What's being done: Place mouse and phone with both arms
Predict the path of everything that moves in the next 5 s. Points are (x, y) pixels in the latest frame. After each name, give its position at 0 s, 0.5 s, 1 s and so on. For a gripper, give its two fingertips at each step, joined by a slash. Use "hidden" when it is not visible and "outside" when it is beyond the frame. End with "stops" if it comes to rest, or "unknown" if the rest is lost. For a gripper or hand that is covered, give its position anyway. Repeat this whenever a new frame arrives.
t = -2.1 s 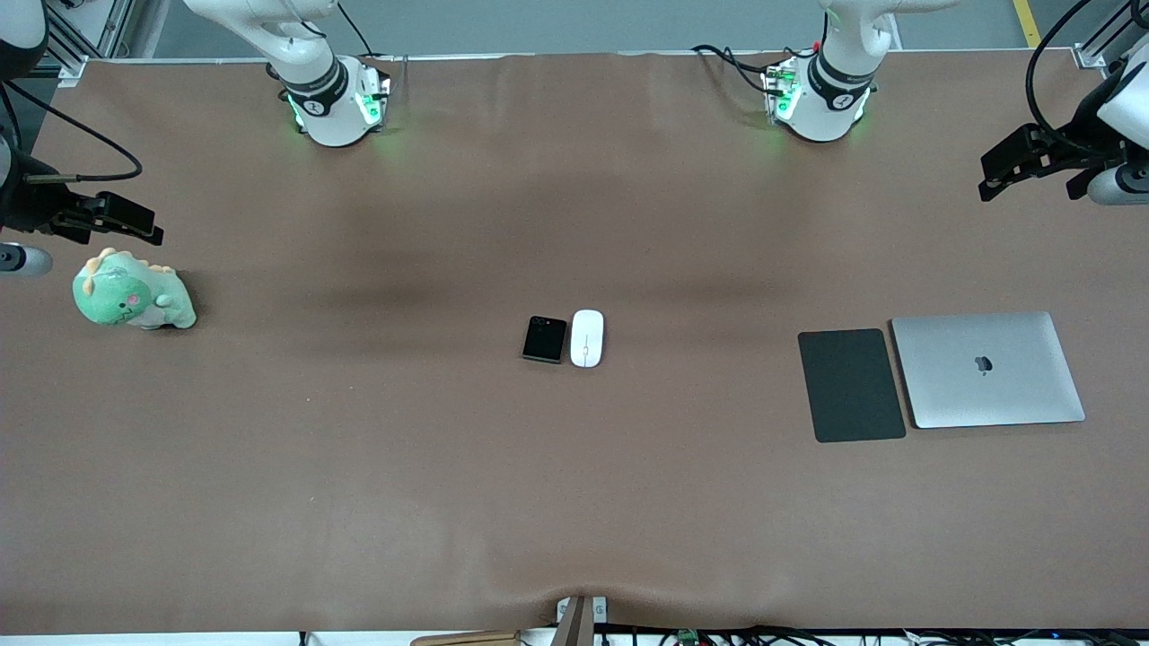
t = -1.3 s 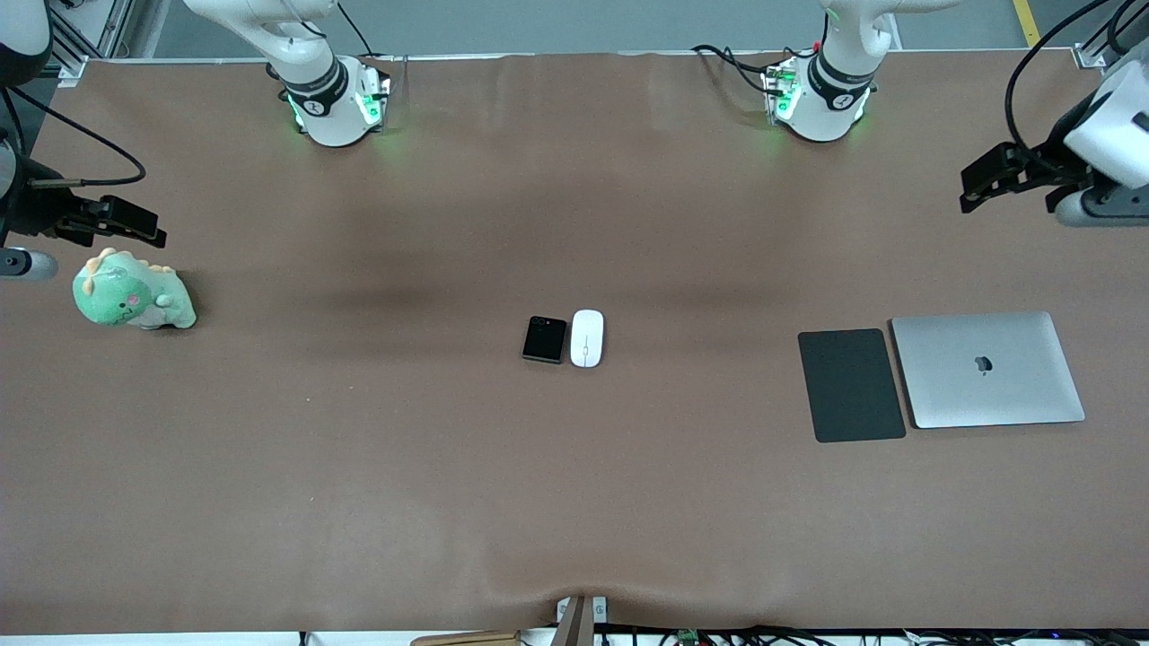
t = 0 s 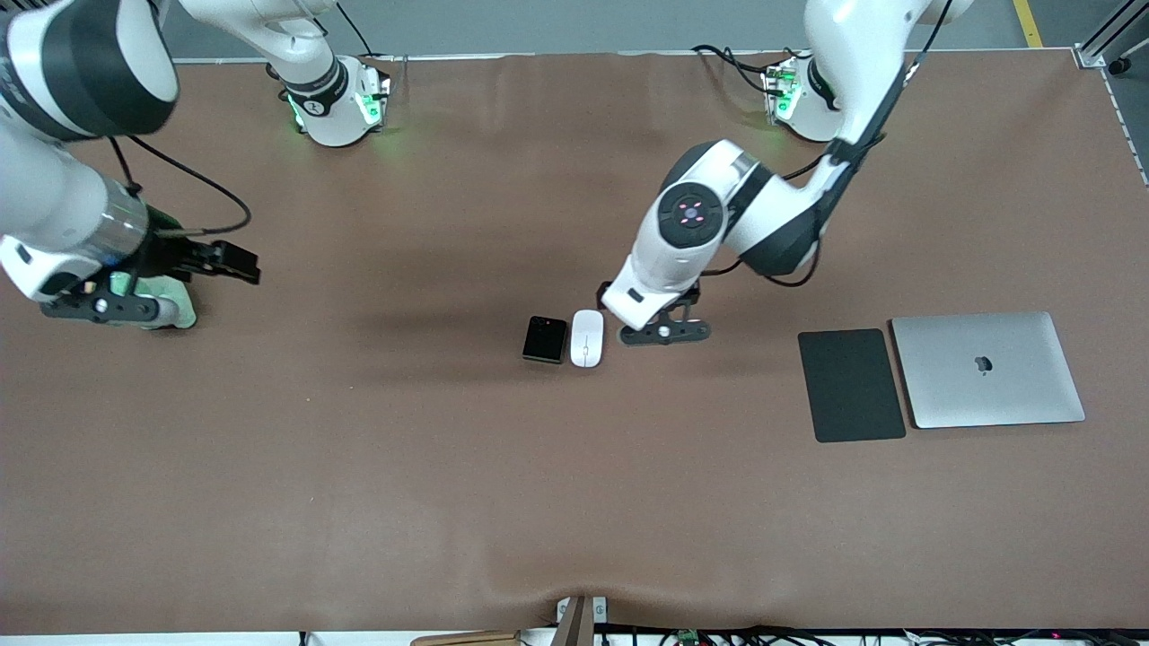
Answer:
white computer mouse: (587, 337) (587, 337) (587, 337) (587, 337) (587, 337) (595, 347) (647, 371) (695, 384) hidden (874, 391) (863, 391)
small black phone: (544, 339) (544, 339) (544, 339) (544, 339) (544, 339) (544, 339) (544, 339) (544, 339) (544, 339) (537, 345) (515, 356)
robot's left gripper: (615, 310)/(668, 306) (573, 327)/(622, 324) (567, 333)/(609, 329) (567, 335)/(605, 331) (568, 336)/(604, 334) (574, 342)/(604, 341) (616, 370)/(649, 367) (734, 386)/(772, 383) (838, 392)/(875, 390) (867, 387)/(900, 386) (849, 389)/(880, 389)
robot's right gripper: (193, 276)/(256, 277) (289, 322)/(347, 324) (377, 358)/(429, 358) (429, 348)/(480, 348) (429, 351)/(479, 351) (429, 351)/(479, 352) (444, 350)/(493, 350) (518, 338)/(564, 339) (521, 347)/(566, 351) (524, 350)/(564, 355) (490, 364)/(529, 372)

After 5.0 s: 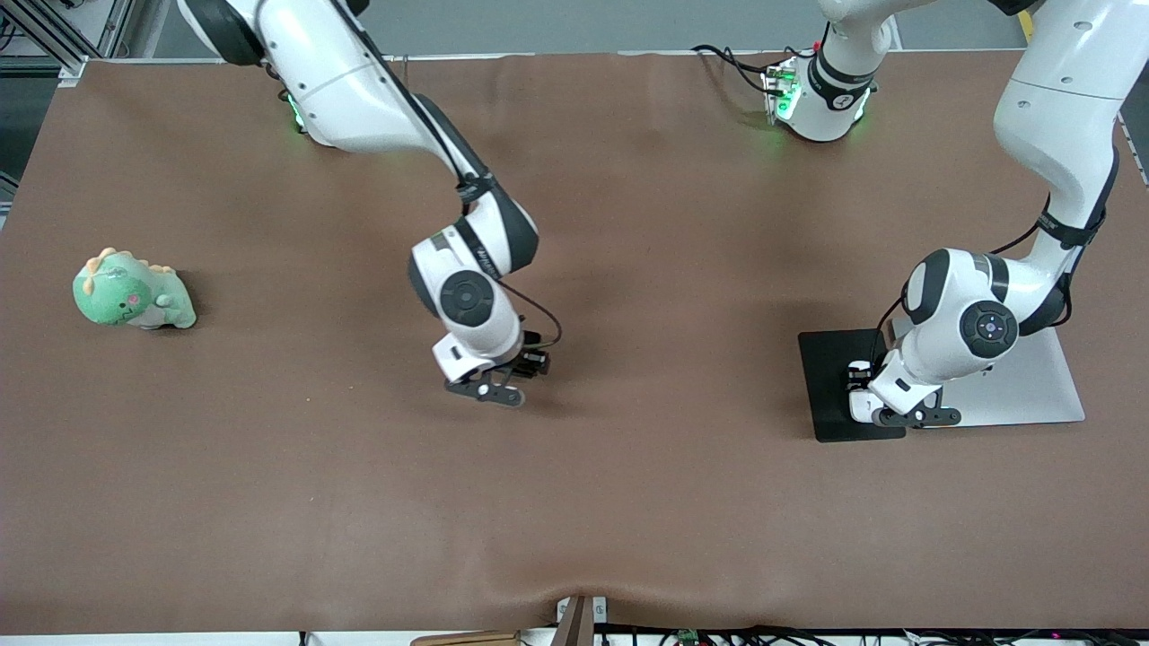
small black phone: (522, 355) (389, 368) (271, 350) (247, 346) (223, 342) stops
robot's left gripper: (849, 389)/(880, 389) (844, 388)/(875, 388) (840, 392)/(888, 391) (912, 383)/(975, 378) (966, 344)/(1039, 334) (991, 270)/(1072, 257) (995, 248)/(1077, 238) (990, 232)/(1073, 222) (968, 219)/(1046, 212) (951, 198)/(1027, 192) (949, 199)/(1026, 193)
robot's right gripper: (495, 363)/(533, 371) (365, 383)/(407, 389) (249, 363)/(288, 369) (200, 353)/(236, 354) (189, 358)/(225, 357) (197, 355)/(238, 354) (172, 374)/(219, 370) (189, 354)/(245, 351) (154, 299)/(216, 297) (129, 261)/(194, 262) (129, 251)/(194, 252)

